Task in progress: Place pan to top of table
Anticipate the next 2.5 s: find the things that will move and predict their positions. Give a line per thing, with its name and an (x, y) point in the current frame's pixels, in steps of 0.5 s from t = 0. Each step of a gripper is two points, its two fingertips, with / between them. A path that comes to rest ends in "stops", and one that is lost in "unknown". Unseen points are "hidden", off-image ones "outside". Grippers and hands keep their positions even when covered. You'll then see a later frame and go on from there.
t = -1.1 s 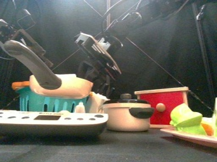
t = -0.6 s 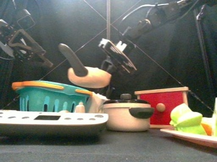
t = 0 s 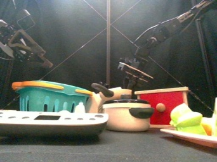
cream toy pan with gray handle: (114, 95) (124, 99) (131, 103) hidden hidden hidden
right gripper: (126, 97)/(130, 98) (134, 101)/(137, 102) (140, 106)/(143, 107) (141, 114)/(144, 115) (140, 117)/(144, 118) (138, 118)/(146, 119)

